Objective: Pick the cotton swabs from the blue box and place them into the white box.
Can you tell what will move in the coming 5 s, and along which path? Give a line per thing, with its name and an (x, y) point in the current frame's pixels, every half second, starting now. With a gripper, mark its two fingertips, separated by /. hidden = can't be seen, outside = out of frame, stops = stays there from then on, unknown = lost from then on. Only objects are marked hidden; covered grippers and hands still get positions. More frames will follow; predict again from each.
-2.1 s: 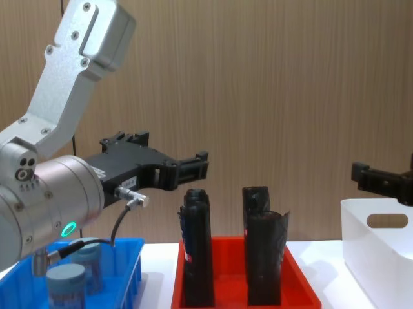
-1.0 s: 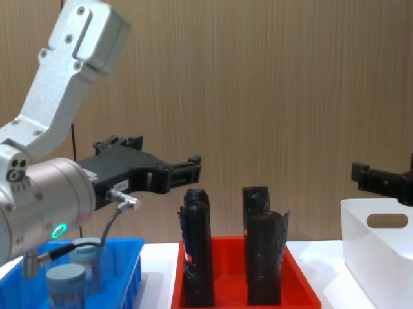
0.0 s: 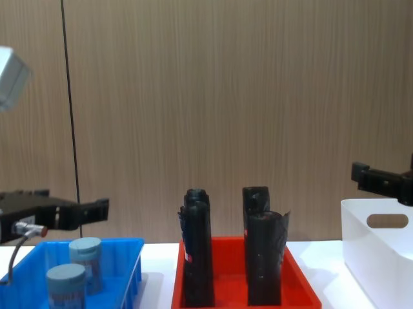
cotton swab jar with blue lid: (66, 295) (66, 295) (66, 295) (68, 295) (69, 295) (71, 294) (76, 265) (81, 237) (98, 209) (128, 193) (160, 190)
left gripper: (103, 210)/(43, 198) (87, 243)/(30, 238) (87, 258)/(32, 256) (90, 264)/(44, 261) (93, 269)/(56, 266) (96, 274)/(68, 271) (100, 247)/(69, 242) (104, 219)/(70, 213) (120, 192)/(85, 184) (148, 176)/(114, 166) (178, 169)/(145, 160)

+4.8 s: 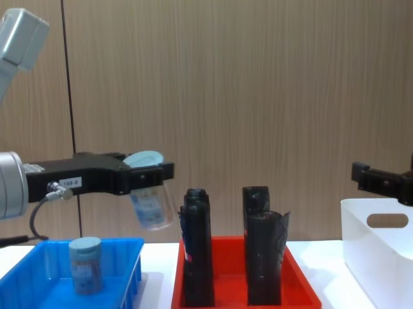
cotton swab jar with blue lid: (148, 190) (178, 189) (207, 188) (225, 188) stops
left gripper: (168, 171)/(134, 162) (193, 166)/(163, 159) (219, 160)/(193, 156) (235, 157)/(211, 155) stops
right gripper: (358, 172)/(412, 162) (358, 172)/(412, 162) (358, 172)/(412, 162) (357, 171)/(412, 160) (341, 166)/(396, 151) (317, 170)/(364, 149) (289, 182)/(325, 156) (261, 190)/(289, 164) (244, 197)/(270, 171) (230, 202)/(256, 176) (219, 205)/(245, 178)

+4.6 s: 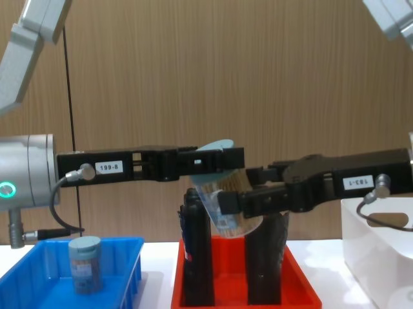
cotton swab jar with blue lid: (226, 189) (226, 189) (226, 189) (220, 191) (232, 186) (277, 174) (332, 162) (379, 161) (407, 189) (412, 220) hidden
right gripper: (227, 203)/(254, 176) (216, 206)/(243, 179) (206, 209)/(232, 182) (206, 206)/(226, 184) (220, 199)/(240, 178) (265, 185)/(288, 168) (318, 172)/(346, 158) (364, 170)/(395, 160) (394, 188)/(412, 180) (404, 207)/(412, 200) (402, 209)/(412, 203)

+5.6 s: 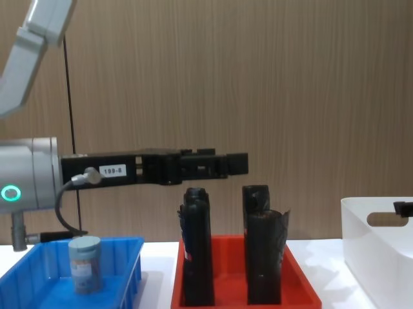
left gripper: (239, 164)/(207, 157) (241, 180)/(201, 167) (237, 185)/(190, 168) (228, 181)/(176, 163) (219, 175)/(164, 155) (210, 169)/(153, 146) (203, 165)/(143, 140) stops
right gripper: (399, 208)/(412, 201) (384, 208)/(412, 201) (371, 205)/(412, 194) (361, 195)/(412, 182) (360, 187)/(412, 175) (359, 179)/(412, 168) (357, 173)/(412, 163) (352, 180)/(407, 169) (338, 196)/(390, 187) (323, 215)/(368, 206) (300, 228)/(343, 219)

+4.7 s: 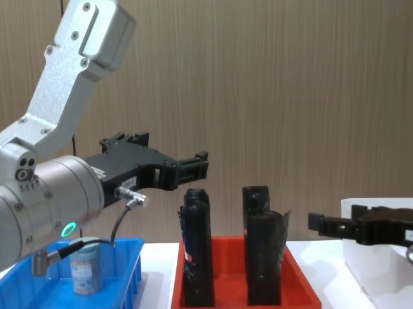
black trash bag roll: (265, 258) (265, 258) (265, 258) (265, 258) (264, 258) (263, 258) (267, 252) (276, 225) (305, 173) (344, 153) (370, 175)
right gripper: (315, 221)/(359, 213) (290, 232)/(333, 222) (267, 236)/(307, 223) (257, 235)/(290, 223) (248, 233)/(273, 222) (238, 231)/(256, 222) (247, 218)/(263, 210) (260, 186)/(277, 178) (291, 131)/(311, 125) (329, 109)/(351, 104) (354, 124)/(375, 117)

